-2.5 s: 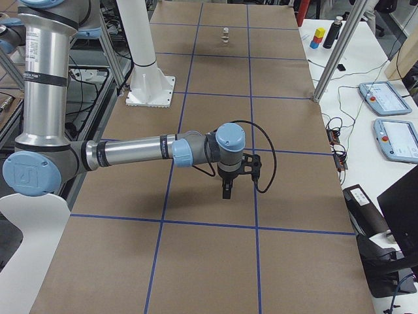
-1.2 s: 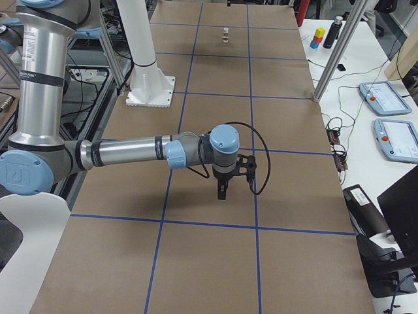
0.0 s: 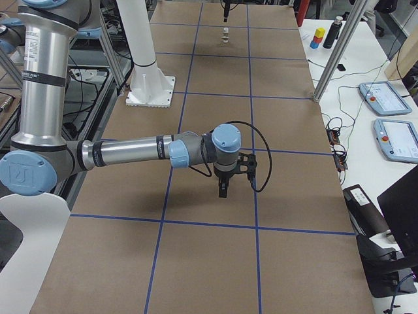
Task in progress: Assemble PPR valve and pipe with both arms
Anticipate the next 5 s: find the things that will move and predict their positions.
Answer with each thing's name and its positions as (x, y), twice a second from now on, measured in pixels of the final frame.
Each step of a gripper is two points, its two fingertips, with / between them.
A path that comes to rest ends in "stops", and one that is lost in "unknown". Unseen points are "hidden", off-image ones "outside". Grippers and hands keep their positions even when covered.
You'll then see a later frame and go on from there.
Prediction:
white PPR valve: (225, 35) (225, 35) (225, 35) (225, 35) (225, 35) (225, 34) (226, 36) (230, 48) (235, 59) (236, 70) (236, 79)
robot's left gripper: (226, 17)/(225, 22) (226, 23)/(225, 29) (227, 26)/(225, 32) (226, 27)/(224, 33) (225, 28)/(224, 34) (225, 30)/(224, 33) (225, 28)/(225, 31) (231, 32)/(231, 34) (232, 50)/(233, 54) (237, 71)/(239, 74) (236, 81)/(238, 85)

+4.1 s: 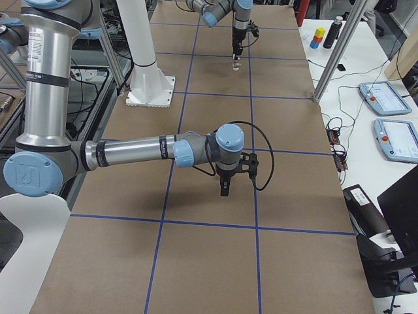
white PPR valve: (236, 63) (236, 72) (236, 82) (236, 89) stops
robot's left gripper: (234, 57)/(235, 60) (237, 75)/(239, 78) (235, 82)/(237, 86) (234, 83)/(236, 87) (233, 83)/(235, 87) (233, 84)/(235, 87) (232, 82)/(236, 88) (233, 72)/(237, 78) (230, 44)/(231, 49) (232, 27)/(232, 32) (233, 24)/(232, 30)
robot's right gripper: (225, 172)/(224, 193) (225, 172)/(224, 192) (225, 172)/(224, 192) (225, 172)/(224, 192) (225, 172)/(224, 192) (225, 172)/(224, 192) (225, 171)/(225, 192) (227, 168)/(226, 188) (226, 164)/(225, 182) stops

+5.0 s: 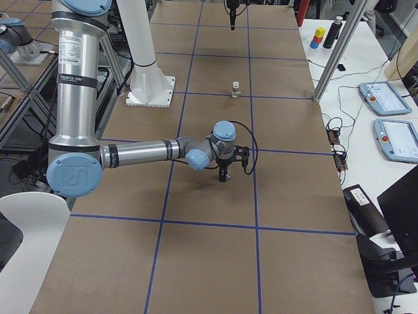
small metal pipe fitting: (227, 177) (228, 175) (229, 170) (237, 135) (245, 99) (246, 82) (243, 80) (241, 80) (238, 80) stops
robot's left gripper: (233, 24)/(232, 30) (233, 24)/(232, 30) (233, 25)/(233, 30) (236, 19)/(234, 24) (238, 9)/(235, 16) stops
robot's right gripper: (225, 165)/(223, 180) (225, 169)/(224, 182) (226, 169)/(225, 174) (244, 133)/(244, 138) (249, 91)/(247, 95) (244, 77)/(243, 80) (243, 77)/(241, 80) (241, 76)/(239, 79) (237, 77)/(235, 80) stops

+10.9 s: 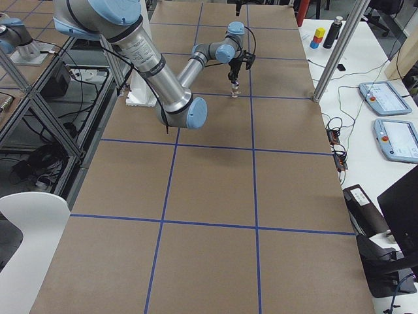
robot's left gripper: (239, 9)/(237, 16) (239, 9)/(237, 16) (239, 9)/(237, 16) (239, 9)/(237, 16) (239, 7)/(237, 14) outside/(236, 6) outside/(233, 2) stops
robot's right gripper: (235, 79)/(233, 84) (236, 78)/(232, 84) (236, 78)/(232, 84) (239, 73)/(235, 80) (242, 81)/(237, 91) (245, 112)/(241, 125) (245, 151)/(245, 168) (240, 168)/(241, 187) (238, 169)/(239, 188) (237, 171)/(237, 191) (234, 176)/(233, 197)

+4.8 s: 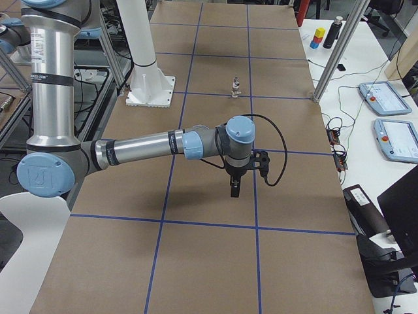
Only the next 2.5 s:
robot's right gripper: (235, 175)/(234, 195) (233, 177)/(232, 198) (231, 178)/(230, 199) (230, 179)/(229, 200) (229, 181)/(227, 202) (228, 182)/(226, 203)

